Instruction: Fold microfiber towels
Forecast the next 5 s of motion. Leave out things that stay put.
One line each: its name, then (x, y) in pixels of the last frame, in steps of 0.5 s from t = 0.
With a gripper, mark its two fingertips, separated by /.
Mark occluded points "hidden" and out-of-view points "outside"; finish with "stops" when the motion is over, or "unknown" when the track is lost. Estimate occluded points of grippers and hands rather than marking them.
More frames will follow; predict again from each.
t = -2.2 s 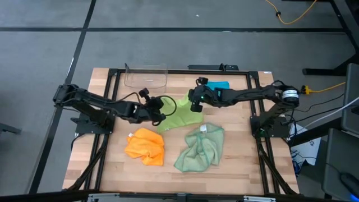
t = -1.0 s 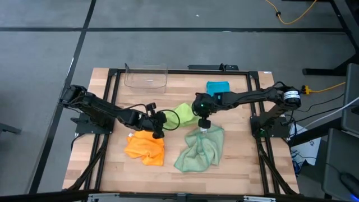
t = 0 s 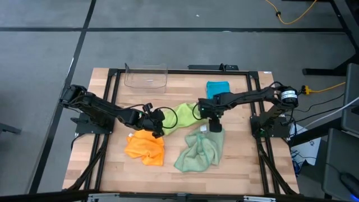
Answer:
robot's left gripper: (162, 117)/(163, 120) (156, 112)/(158, 114) (148, 112)/(149, 115) (146, 99)/(147, 101) (143, 90)/(145, 92) (141, 86)/(143, 88) stops
robot's right gripper: (211, 123)/(211, 118) (206, 109)/(206, 105) (182, 125)/(180, 120) (172, 129)/(172, 124) (162, 124)/(163, 119) (157, 125)/(158, 120) (157, 123)/(158, 119) (156, 122)/(157, 118) (155, 123)/(156, 119) (178, 112)/(179, 108) (205, 97)/(206, 94)

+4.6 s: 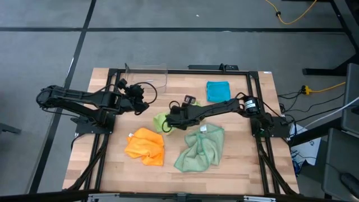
robot's right gripper: (183, 110)/(185, 106) (210, 95)/(212, 92) (198, 124)/(200, 120) (180, 118)/(181, 114) (186, 116)/(187, 113) (186, 120)/(185, 117) (188, 107)/(189, 103) (195, 114)/(196, 110) (189, 97)/(190, 94) (191, 102)/(193, 99) (188, 98)/(189, 96)

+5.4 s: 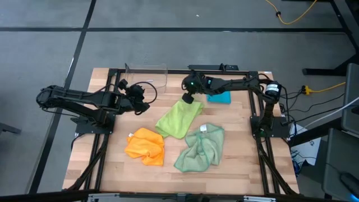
lime green microfiber towel: (179, 118) (179, 118) (179, 118) (179, 118) (179, 118) (179, 112) (179, 107) stops
robot's right gripper: (186, 87)/(186, 87) (190, 98)/(191, 95) (188, 100)/(191, 96) (187, 100)/(189, 98) (188, 100)/(189, 100) (183, 89)/(183, 89) (185, 82)/(186, 80) (177, 89)/(178, 88) (173, 105)/(174, 103) (169, 122)/(170, 119) (169, 129)/(171, 122)

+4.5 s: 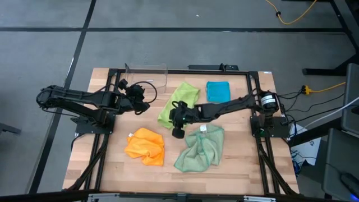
robot's left gripper: (143, 87)/(144, 89) (143, 87)/(145, 89) (143, 87)/(145, 89) (143, 87)/(145, 89) (143, 87)/(145, 89) (159, 108)/(160, 110) (170, 122)/(171, 124) (172, 123)/(172, 125) (171, 123)/(172, 126) (170, 123)/(170, 123) (165, 119)/(165, 119)
robot's right gripper: (169, 122)/(170, 119) (169, 129)/(171, 122) (167, 130)/(168, 124) (168, 130)/(168, 126) (174, 127)/(174, 126) (184, 130)/(184, 130) stops

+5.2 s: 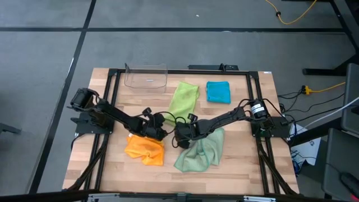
robot's left gripper: (162, 118)/(162, 118) (159, 117)/(159, 117) (159, 118)/(159, 118) (159, 120)/(159, 120) (159, 120)/(159, 120) (159, 120)/(159, 120) (159, 120)/(159, 120) (159, 120)/(159, 120) (159, 122)/(159, 122) (160, 121)/(160, 121) (160, 123)/(161, 126)
robot's right gripper: (183, 132)/(183, 132) (186, 133)/(186, 133) (185, 137)/(186, 133) (195, 125)/(196, 121) (198, 126)/(198, 122) (192, 125)/(192, 121) (190, 124)/(190, 123) (187, 127)/(187, 127) (183, 125)/(183, 125) stops

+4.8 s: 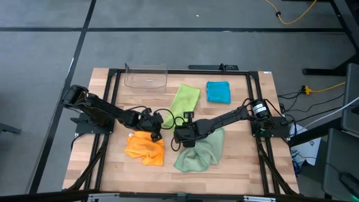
lime green microfiber towel: (182, 108) (182, 109) (182, 109) (182, 109) (183, 116) (182, 117) stops
robot's left gripper: (160, 124)/(160, 125) (161, 123)/(162, 127) (161, 120)/(163, 125) (161, 122)/(162, 123) (160, 123)/(160, 123) (155, 122)/(156, 125) (151, 119)/(153, 123) (154, 114)/(156, 118) (156, 113)/(158, 117) (157, 113)/(159, 117) (157, 109)/(160, 113)
robot's right gripper: (183, 127)/(183, 126) (183, 127)/(183, 127) (182, 128)/(182, 128) (181, 129)/(181, 128) (177, 137)/(177, 137) (174, 142)/(173, 139) (172, 133)/(173, 128) (206, 112)/(208, 107) (223, 120)/(226, 116) (211, 127)/(214, 124) (200, 133)/(202, 130)

